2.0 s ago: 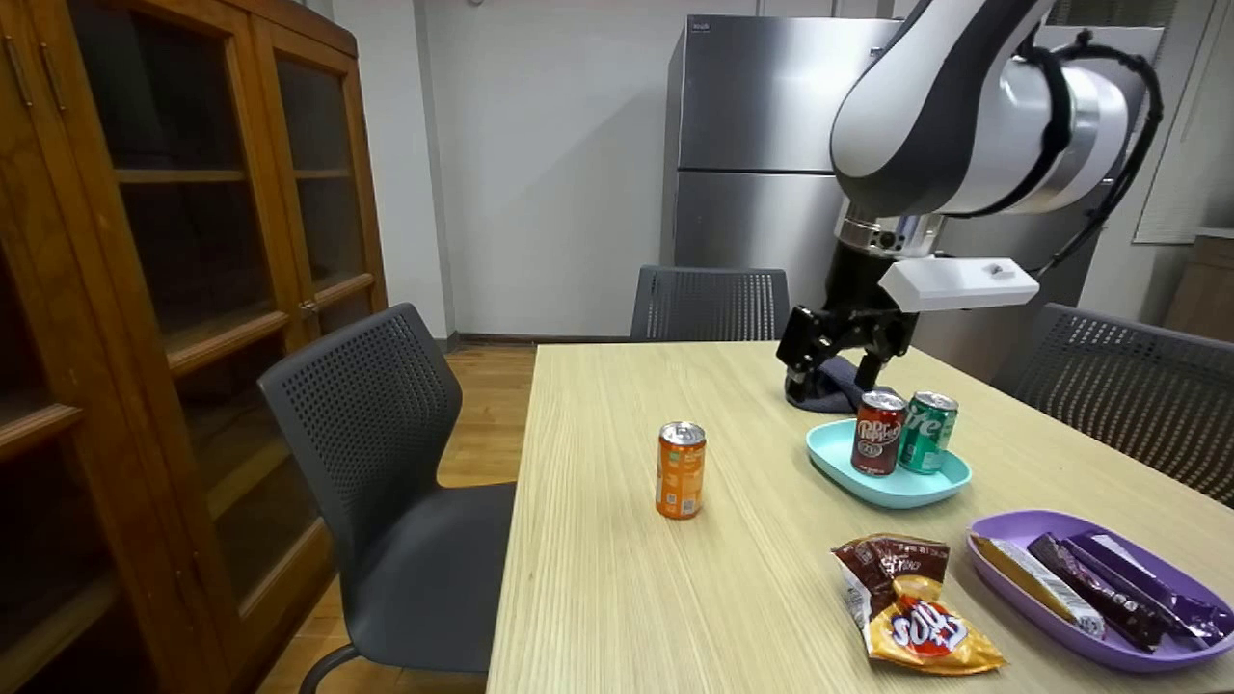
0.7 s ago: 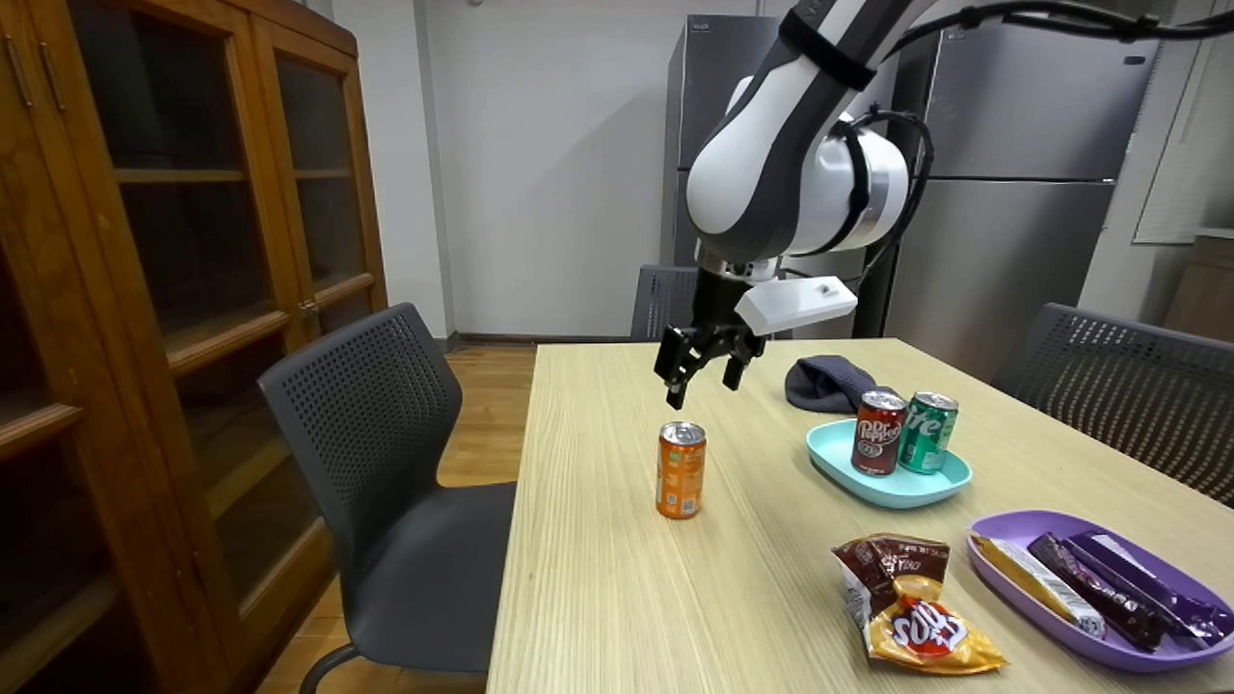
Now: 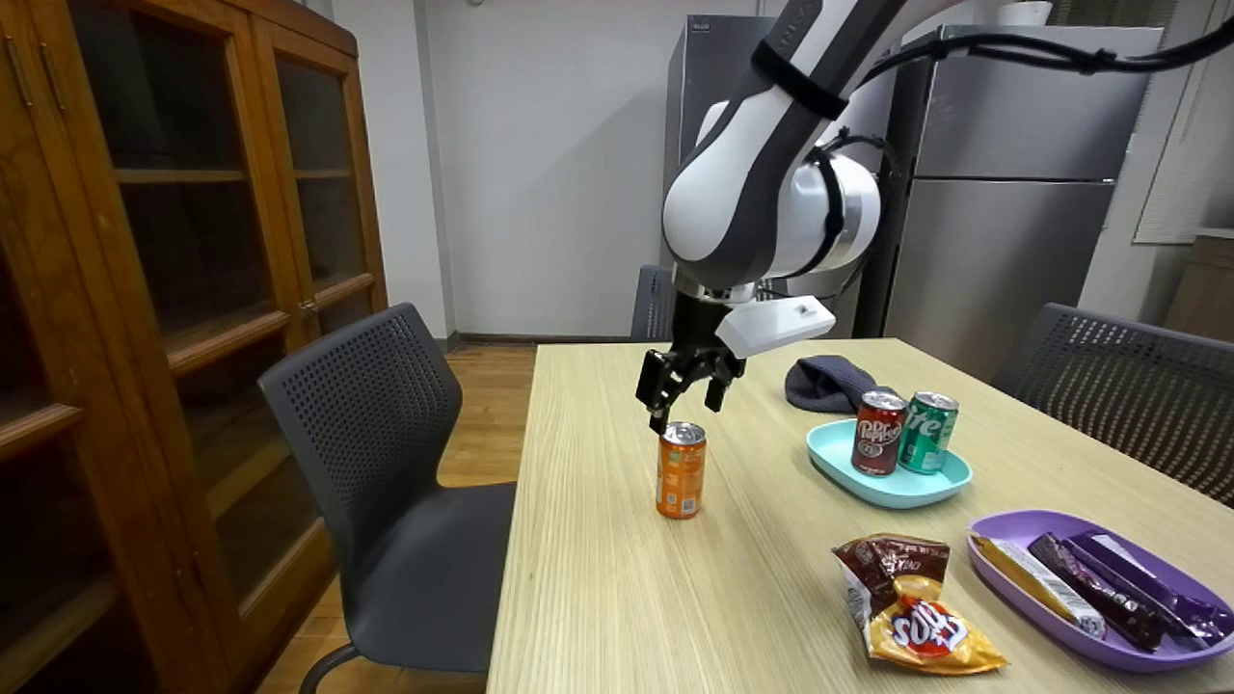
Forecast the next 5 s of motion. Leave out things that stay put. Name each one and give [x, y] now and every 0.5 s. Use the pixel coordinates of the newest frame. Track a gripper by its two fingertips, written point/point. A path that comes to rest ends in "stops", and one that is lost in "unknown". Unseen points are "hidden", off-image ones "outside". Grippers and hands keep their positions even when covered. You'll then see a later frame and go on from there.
orange soda can: [681, 470] [681, 470] [681, 470] [681, 470] [682, 470] [684, 468] [705, 432] [751, 406] [796, 407] [842, 414] [883, 416]
gripper: [707, 408]/[659, 431] [711, 423]/[665, 449] [711, 438]/[666, 465] [710, 439]/[664, 466] [702, 449]/[670, 468] [701, 450]/[671, 468] [723, 413]/[687, 426] [773, 387]/[734, 397] [820, 391]/[779, 400] [870, 399]/[826, 407] [913, 399]/[867, 406]

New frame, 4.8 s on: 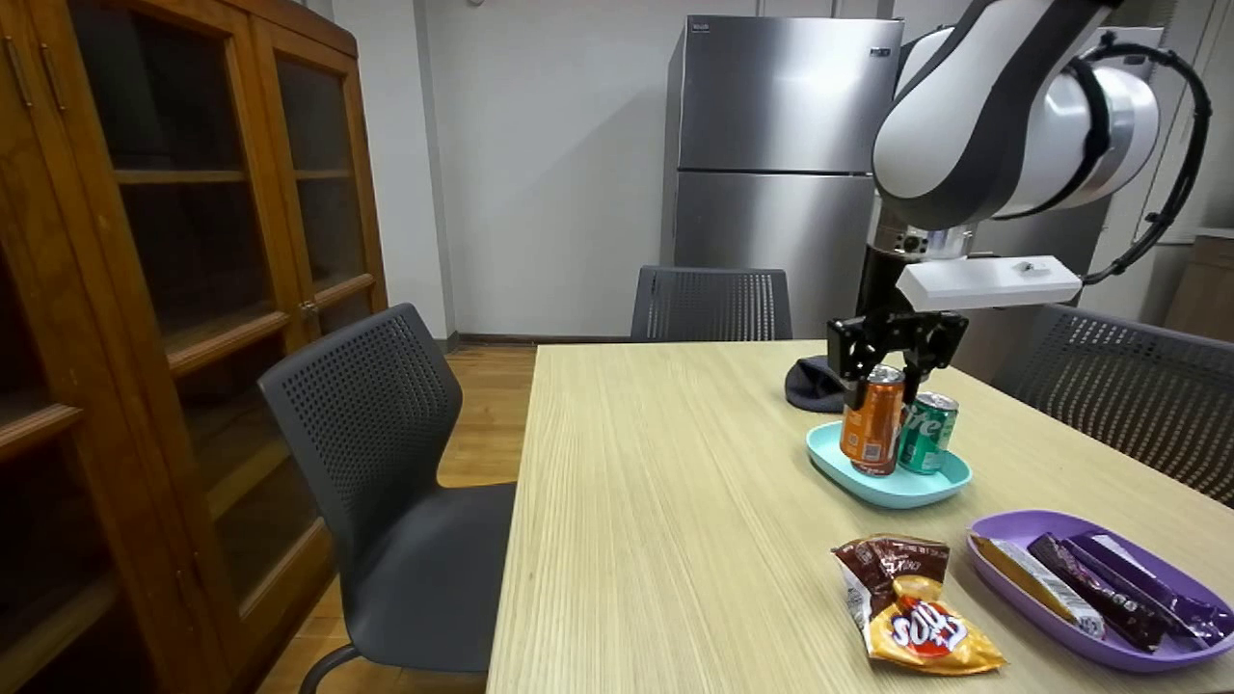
orange soda can: [873, 416] [897, 415] [910, 417] [916, 423] [918, 430] [907, 435] [897, 441] [893, 449] stops
gripper: [899, 399]/[854, 406] [926, 399]/[879, 405] [939, 401]/[891, 405] [948, 409]/[900, 411] [947, 418]/[899, 420] [935, 423]/[888, 424] [924, 431]/[879, 431] [918, 440]/[872, 440] [927, 431]/[860, 430] [930, 426]/[862, 424] [949, 399]/[878, 399]

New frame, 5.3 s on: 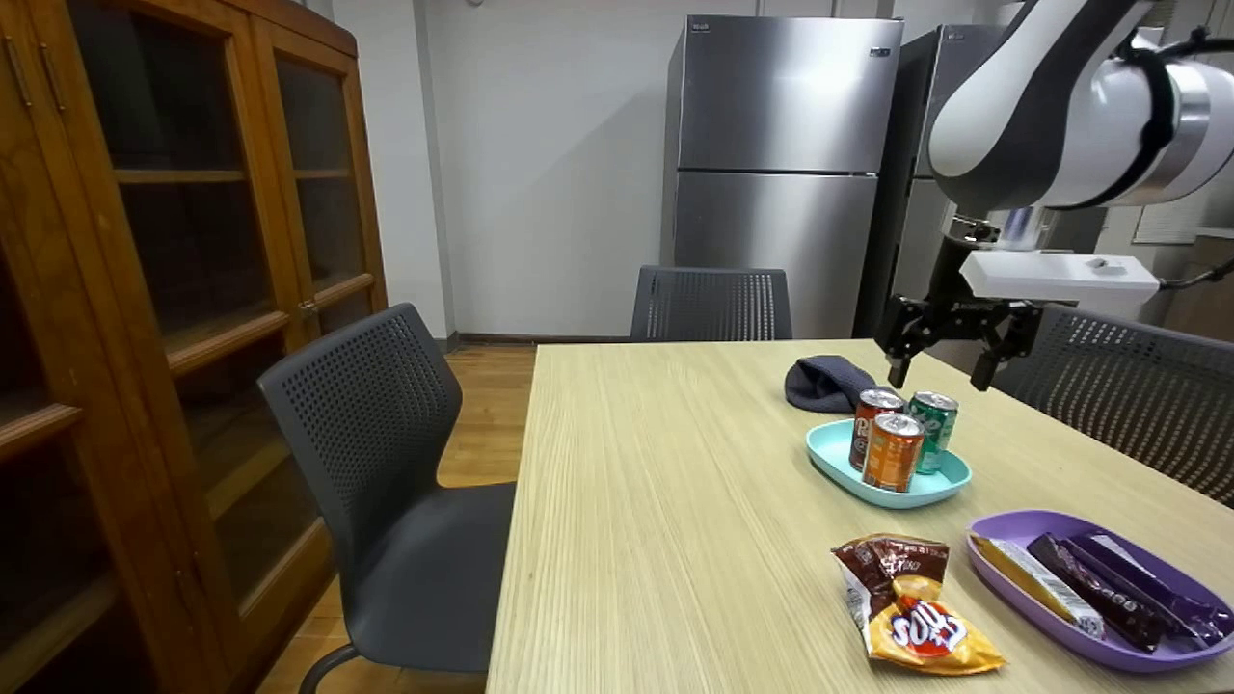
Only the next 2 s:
gripper: [972, 385]/[898, 386] [1011, 373]/[933, 380] [1039, 357]/[959, 367] stops

